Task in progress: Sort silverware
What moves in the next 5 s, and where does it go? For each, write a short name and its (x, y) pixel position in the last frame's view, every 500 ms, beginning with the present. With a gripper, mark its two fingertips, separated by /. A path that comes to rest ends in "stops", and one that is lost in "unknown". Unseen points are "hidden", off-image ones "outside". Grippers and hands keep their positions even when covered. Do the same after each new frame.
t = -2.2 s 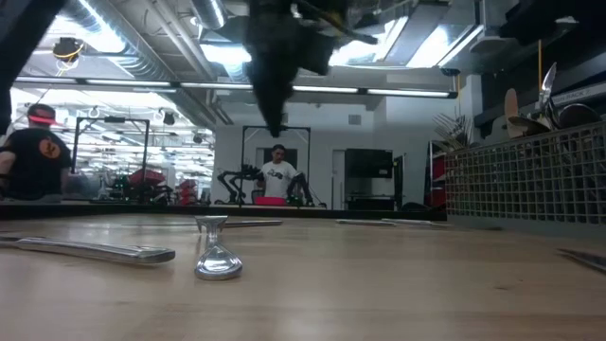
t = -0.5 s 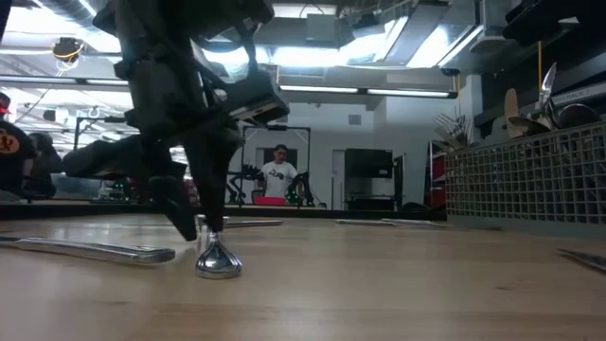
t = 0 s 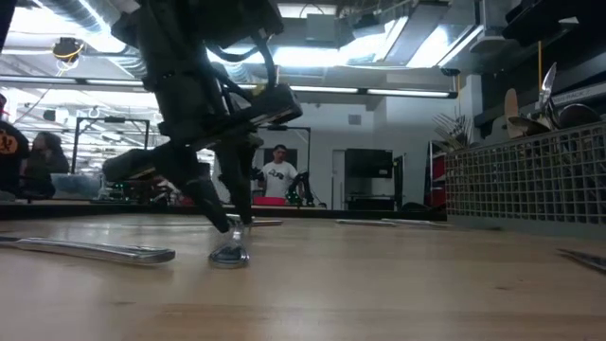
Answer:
silver fork: (233, 242) (239, 240) (288, 223) (342, 167) (396, 111) (450, 55) (458, 48) (458, 48) (456, 52) (464, 61) (469, 79)
robot's left gripper: (228, 230)/(246, 223) (241, 250)/(257, 245) (307, 220)/(307, 220) (386, 110)/(387, 110) (387, 37)/(387, 37) (460, 12)/(460, 12) (469, 2)/(469, 2) outside (466, 14)/(469, 13) (451, 74)/(466, 71) (449, 104)/(463, 100)
robot's right gripper: (528, 26)/(509, 39) (528, 26)/(509, 39) (526, 26)/(508, 39) (486, 23)/(479, 33) outside outside outside outside outside (451, 11)/(451, 11) (445, 54)/(445, 54)

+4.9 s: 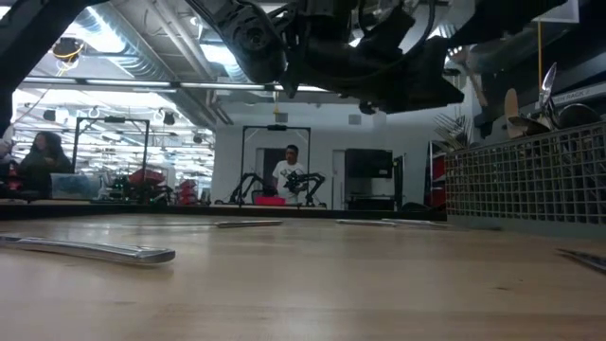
silver fork: (469, 74) (469, 99) (470, 124) (471, 150) (478, 161) stops
silver table knife: (205, 224) (205, 224) (205, 224) (205, 224) (205, 224) (205, 224) (205, 224) (205, 224) (205, 224) (206, 224) (219, 221)
robot's left gripper: (450, 101)/(464, 97) (449, 105)/(463, 101) (449, 104)/(463, 100) (449, 105)/(463, 101) (448, 108)/(462, 105) (448, 109)/(461, 106) (420, 107)/(431, 103) (291, 166)/(297, 166) (219, 209)/(226, 212) (216, 228)/(224, 232) (219, 237)/(221, 238)
robot's right gripper: (448, 50)/(449, 50) (445, 75)/(445, 75) (439, 84)/(439, 85) (443, 118)/(443, 118) (446, 126)/(446, 126) (445, 124)/(451, 126) (465, 101)/(472, 104) (467, 74)/(470, 83) (467, 63)/(468, 74) stops

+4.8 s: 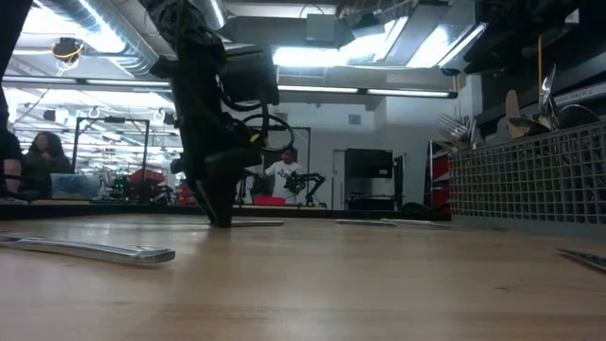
silver table knife: (206, 224) (237, 215) (268, 205) (312, 157) (329, 138) (337, 127) (339, 124) (341, 118) (337, 116) (332, 115) (345, 129)
robot's left gripper: (212, 235)/(219, 239) (222, 237)/(224, 238) (279, 214)/(281, 212) (336, 157)/(338, 152) (357, 123)/(358, 117) (356, 123)/(358, 118) (357, 123)/(358, 117) (361, 115)/(362, 109) (360, 116)/(361, 110) (360, 116)/(362, 109) (355, 110)/(358, 93)
robot's right gripper: (467, 63)/(468, 74) (467, 63)/(468, 74) (467, 62)/(467, 73) (467, 31)/(461, 45) (434, 30)/(420, 35) (385, 95)/(374, 88) (381, 113)/(371, 104) (382, 113)/(371, 104) (385, 113)/(382, 111) (389, 115)/(387, 114) (400, 124)/(398, 124)

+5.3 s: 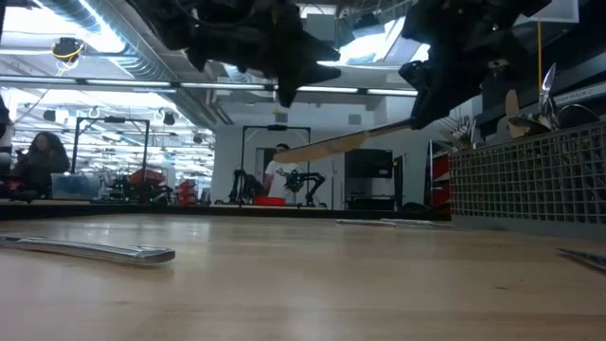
silver table knife: (355, 139) (336, 104) (324, 53) (317, 23) hidden hidden hidden hidden hidden (439, 60) (487, 109)
robot's left gripper: (343, 76)/(343, 62) (276, 73)/(276, 60) (260, 59)/(256, 45) (259, 24)/(259, 11) outside outside outside outside (323, 1)/(323, 1) (427, 39)/(427, 39) (469, 75)/(469, 75)
robot's right gripper: (414, 132)/(411, 131) (391, 105)/(390, 105) (355, 60)/(355, 61) (336, 17)/(337, 18) outside outside outside outside outside outside outside

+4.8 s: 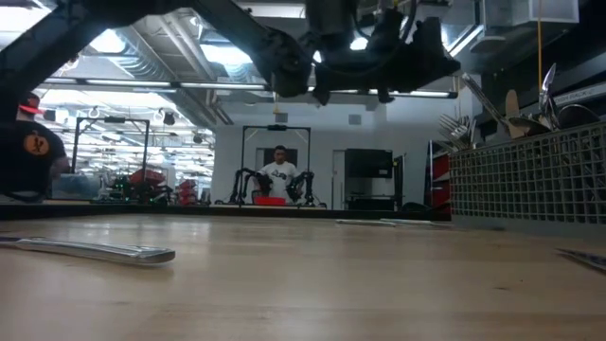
silver table knife: (483, 99) (494, 122) (496, 131) (498, 140) (498, 150) (493, 164) stops
robot's left gripper: (460, 64)/(460, 64) (474, 83)/(474, 83) (468, 92)/(468, 92) (466, 93)/(467, 92) (460, 96)/(468, 91) (428, 98)/(435, 93) (263, 85)/(267, 77) outside/(3, 114) outside outside outside
robot's right gripper: outside outside outside outside outside outside outside/(409, 2) stops

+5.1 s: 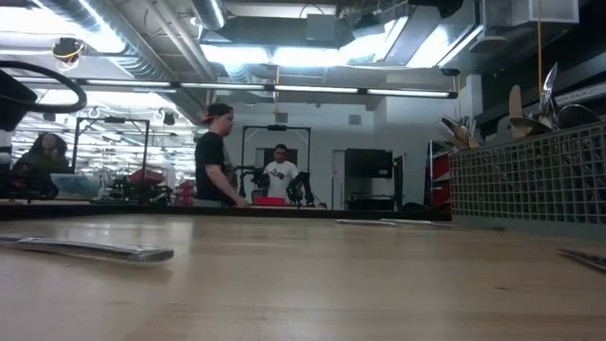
silver table knife: hidden (5, 237) (5, 237) hidden (116, 189) (254, 161) (357, 83) (373, 53) (373, 48) (376, 43) (378, 43)
robot's left gripper: outside outside outside outside (117, 196)/(121, 194) (272, 155)/(276, 151) (362, 96)/(364, 91) (377, 62)/(379, 59) (380, 62)/(382, 59) (382, 58)/(385, 55) (383, 56)/(385, 54)
robot's right gripper: outside/(411, 3) outside/(412, 6) (422, 3)/(415, 12) (421, 7)/(412, 16) (405, 64)/(394, 69) (405, 69)/(396, 72) (432, 60)/(426, 62) (428, 39)/(429, 47) (405, 28)/(407, 37) (376, 26)/(380, 32) (367, 24)/(372, 30)

